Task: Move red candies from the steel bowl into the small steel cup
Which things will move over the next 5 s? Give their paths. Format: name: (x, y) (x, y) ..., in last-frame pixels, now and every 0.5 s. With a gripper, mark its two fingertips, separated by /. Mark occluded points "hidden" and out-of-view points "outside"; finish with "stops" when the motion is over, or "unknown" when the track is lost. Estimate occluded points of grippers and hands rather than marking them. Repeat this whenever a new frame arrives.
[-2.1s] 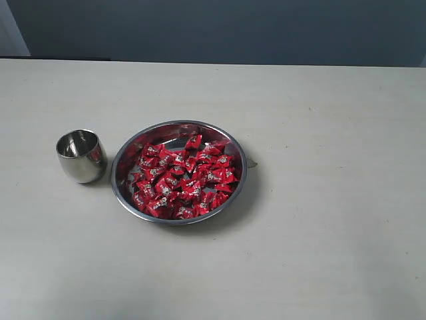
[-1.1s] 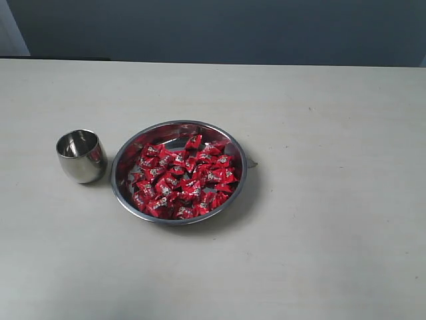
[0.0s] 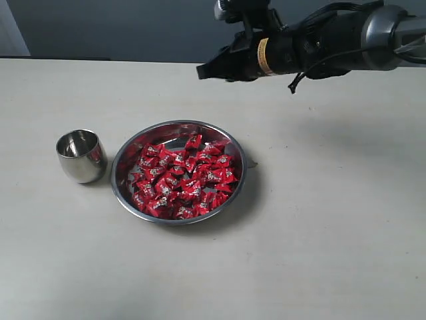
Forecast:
red wrapped candy: (158, 205) (158, 205) (158, 205) (159, 206) (137, 187) (98, 155) (63, 127) hidden hidden hidden hidden
robot's right gripper: (210, 66)/(216, 65) (220, 131)/(228, 128) (141, 177)/(164, 159) (142, 208)/(164, 190) (146, 212)/(160, 201) (111, 135)/(111, 135) (50, 119)/(50, 119) (45, 132)/(70, 121) (148, 134)/(169, 125) (143, 148)/(163, 140) (133, 157)/(153, 148)

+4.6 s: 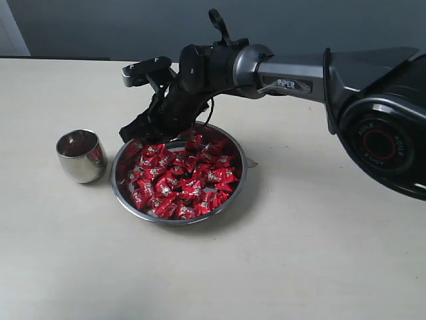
red wrapped candy: (194, 141) (194, 141) (194, 141) (194, 141) (194, 141) (194, 141) (193, 142) (193, 143) (189, 143) (171, 139) (106, 119)
robot's right gripper: (139, 146)/(160, 138) (133, 157)/(154, 148) (142, 157)/(150, 153) (120, 118)/(130, 115) (49, 131)/(60, 127) (48, 128)/(73, 118) (162, 136)/(183, 129) (178, 147)/(198, 141) (177, 149)/(196, 143) (185, 146)/(187, 145) (100, 121)/(100, 121)

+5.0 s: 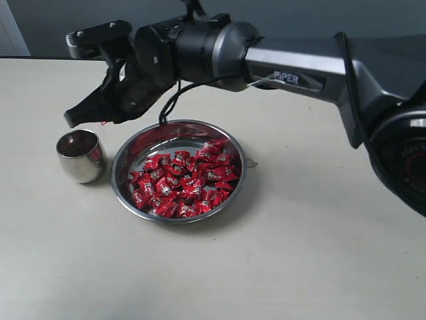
red wrapped candy: (152, 163) (152, 163) (152, 163) (149, 164) (143, 165) (144, 165) (143, 168) (137, 160) (105, 138) (72, 148) (72, 150)
robot's right gripper: (110, 118)/(110, 118) (69, 144)/(87, 133) (123, 151)/(142, 141) (132, 171)/(156, 158) (141, 161)/(141, 161) (121, 168)/(141, 156) (129, 172)/(139, 166) (134, 168)/(134, 167) (82, 115)/(82, 115) (52, 134)/(75, 125) (127, 145)/(146, 135)

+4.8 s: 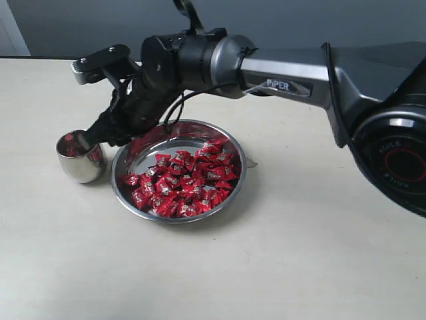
red wrapped candy: (163, 160) (163, 160) hidden (147, 145) (143, 143) (147, 146) (164, 158) (163, 161) (157, 161) (145, 147) (112, 139)
robot's right gripper: (102, 146)/(122, 136) (140, 155)/(158, 145) (152, 172)/(166, 164) (154, 158)/(154, 158) (124, 135)/(124, 135) (85, 124)/(85, 124) (122, 142)/(131, 136) (143, 173)/(162, 161) (154, 164)/(156, 163) (149, 149)/(149, 149) (99, 119)/(99, 119)

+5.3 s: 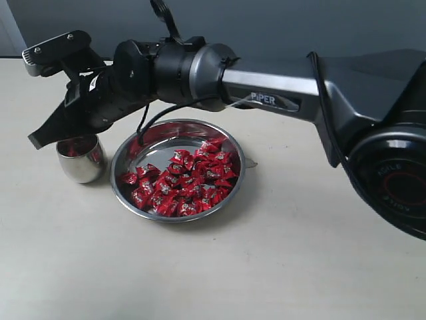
red wrapped candy: (75, 141) (84, 151) (84, 151) (84, 151) (84, 151) (84, 151) (84, 151) (84, 151) (84, 151) (84, 151) hidden
red wrapped candy: (176, 169) (176, 169) (176, 169) (177, 169) (180, 169) (181, 170) (179, 168) (172, 159) (119, 130) (65, 128) (76, 147)
robot's right gripper: (62, 128)/(62, 128) (61, 136)/(78, 127) (151, 144)/(165, 136) (163, 170)/(184, 156) (172, 160)/(175, 158) (169, 131)/(169, 131) (174, 167)/(191, 152) (181, 162)/(182, 161) (103, 111)/(104, 111) (57, 123)/(62, 121) (72, 127)/(87, 119)

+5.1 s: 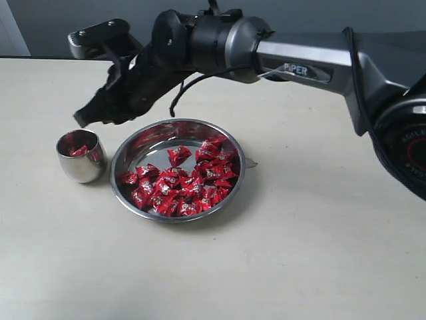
red wrapped candy: (179, 156) (179, 156) (179, 156) (179, 156) (178, 156) (159, 143) (113, 118) (71, 133) (74, 137) (80, 141) (80, 141)
robot's right gripper: (95, 123)/(110, 116) (155, 154)/(167, 146) (153, 157)/(172, 144) (161, 158)/(179, 144) (163, 163)/(180, 150) (168, 150)/(168, 150) (94, 118)/(95, 118) (59, 126)/(60, 125) (55, 127)/(67, 121) (82, 137)/(100, 128) (137, 176)/(157, 163)

